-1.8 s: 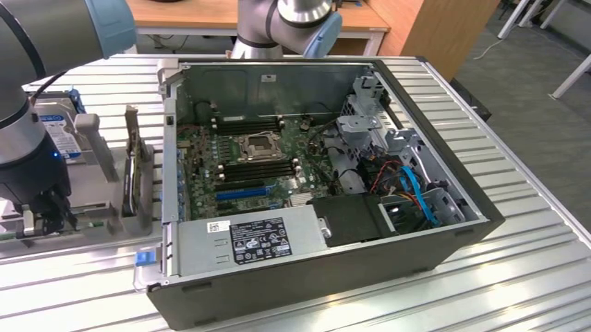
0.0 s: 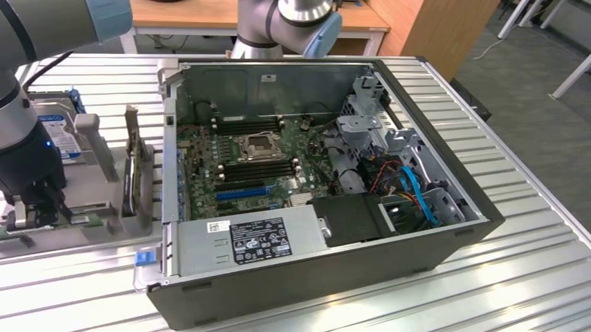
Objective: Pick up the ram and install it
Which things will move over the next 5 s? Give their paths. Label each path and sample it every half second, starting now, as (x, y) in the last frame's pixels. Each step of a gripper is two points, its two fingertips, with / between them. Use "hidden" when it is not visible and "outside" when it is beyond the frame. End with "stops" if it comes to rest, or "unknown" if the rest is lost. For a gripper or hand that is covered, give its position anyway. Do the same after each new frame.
green RAM stick: (47, 226) (45, 224) (43, 221) (41, 219) (39, 217) (37, 214) (35, 211) (32, 208) (29, 204) (27, 200) (24, 195)
gripper: (67, 221)/(67, 222) (65, 219)/(65, 220) (64, 216)/(63, 218) (62, 214)/(62, 215) (61, 212)/(60, 213) (59, 209)/(58, 210) (57, 206)/(56, 208) (54, 203)/(54, 204) (51, 199)/(51, 200) (48, 195)/(48, 196) (45, 190)/(45, 191)

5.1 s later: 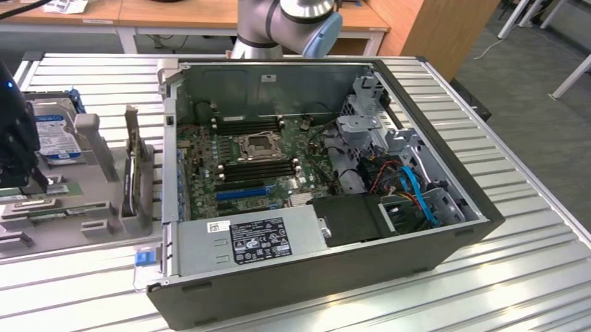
green RAM stick: (23, 195) (20, 190) (17, 184) (16, 182) (15, 181) (14, 179) (10, 173) (7, 167) (5, 161) (3, 156) (2, 151)
gripper: (44, 189)/(44, 190) (41, 184)/(41, 186) (38, 180)/(37, 181) (36, 178)/(36, 179) (36, 177)/(35, 179) (33, 173)/(32, 174) (29, 168)/(28, 169) (25, 162)/(24, 163) (21, 156)/(20, 158) (17, 151)/(16, 152) (14, 146)/(13, 148)

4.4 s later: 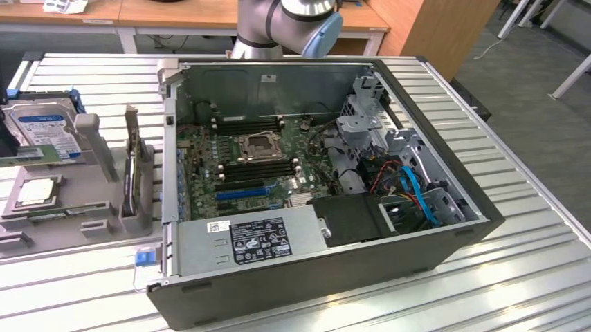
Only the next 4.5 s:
green RAM stick: (3, 157) (2, 152) (1, 148) (1, 144) (0, 142) (0, 139) (1, 139) stops
gripper: (18, 152)/(17, 153) (14, 147)/(14, 148) (11, 143)/(11, 144) (8, 139)/(8, 140) (6, 136)/(5, 137) (6, 135)/(5, 137) (6, 135)/(6, 137) (10, 135)/(9, 136) (17, 135)/(16, 136) (25, 134)/(24, 136)

